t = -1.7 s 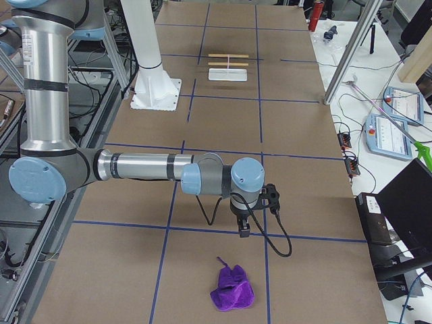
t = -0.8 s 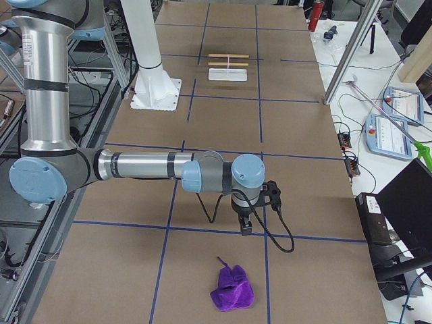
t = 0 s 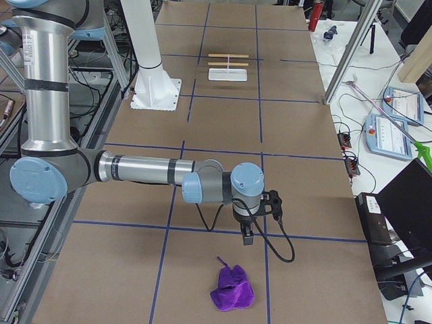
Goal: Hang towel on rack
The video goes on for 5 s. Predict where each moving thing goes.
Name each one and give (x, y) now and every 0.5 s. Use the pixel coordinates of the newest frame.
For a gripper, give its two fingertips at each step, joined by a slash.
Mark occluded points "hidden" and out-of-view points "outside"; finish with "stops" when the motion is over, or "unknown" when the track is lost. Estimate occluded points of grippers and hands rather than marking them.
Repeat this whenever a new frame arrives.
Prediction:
purple towel: (232, 289) (232, 289) (232, 289) (232, 289) (232, 289) (238, 278) (265, 230) (276, 182) (275, 144) (275, 121) (275, 99)
robot's left gripper: outside outside outside outside outside outside outside outside (263, 11)/(261, 13) (258, 29)/(260, 27) (250, 43)/(257, 39)
robot's right gripper: (243, 216)/(247, 241) (244, 235)/(249, 260) (238, 266)/(245, 293) (237, 278)/(243, 302) (236, 290)/(238, 295) (247, 278)/(247, 279) (272, 226)/(272, 227) (282, 165)/(282, 165) (278, 129)/(278, 129) (278, 103)/(277, 104) (278, 83)/(278, 83)

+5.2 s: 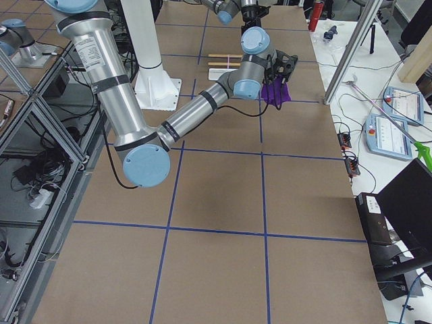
purple towel: (275, 90) (273, 84) (270, 77) (265, 71) (258, 67) (253, 64) (251, 62) stops
robot's left gripper: (248, 45)/(256, 41) (244, 51)/(255, 46) (244, 53)/(256, 48) (245, 52)/(258, 47) (247, 51)/(260, 46) (246, 50)/(260, 45) (246, 50)/(260, 45) (245, 50)/(259, 45) (243, 53)/(256, 48) (244, 54)/(254, 50) (246, 54)/(252, 52)
robot's right gripper: (277, 76)/(277, 77) (277, 63)/(277, 64) (274, 56)/(274, 56) (263, 52)/(262, 53) (256, 50)/(255, 51) (253, 46)/(253, 46) (251, 44)/(251, 45) stops

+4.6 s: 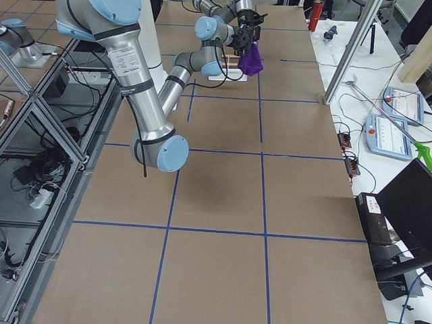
purple towel: (250, 60) (248, 62) (246, 65) (243, 67) (241, 68) (239, 68) (239, 66) (240, 63) (237, 61) (234, 58) (232, 55)
robot's left gripper: (245, 54)/(254, 51) (247, 54)/(251, 52) (248, 53)/(249, 53) (248, 53)/(249, 53) (248, 52)/(249, 52) (244, 49)/(245, 49) (243, 45)/(244, 45) (244, 46)/(244, 46) (240, 46)/(240, 46) (236, 44)/(236, 44) (233, 39)/(233, 39)
robot's right gripper: (250, 43)/(250, 44) (250, 43)/(250, 43) (250, 42)/(250, 44) (250, 34)/(247, 51) (251, 34)/(247, 54) (259, 44)/(254, 65) (264, 63)/(258, 83) (268, 78)/(263, 97) (269, 82)/(265, 101) (269, 86)/(265, 105) (269, 89)/(265, 108)

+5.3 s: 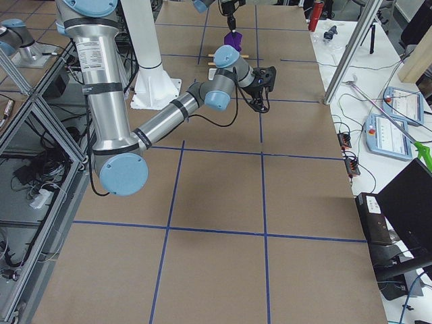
purple towel: (232, 52) (232, 52) hidden hidden hidden hidden (229, 66) stops
robot's left gripper: (234, 37)/(234, 37) (235, 37)/(235, 37) (234, 37)/(236, 37) (235, 32)/(236, 33) (241, 19)/(240, 24) (248, 4)/(245, 12) outside/(247, 5) outside/(243, 3) outside outside outside
robot's right gripper: (269, 90)/(265, 109) (270, 90)/(266, 109) (270, 90)/(266, 109) (271, 101)/(269, 118) (273, 125)/(276, 139) (264, 147)/(271, 161) (261, 168)/(268, 188) (255, 185)/(259, 207) (254, 188)/(257, 211) (245, 196)/(245, 221) (242, 210)/(243, 235)

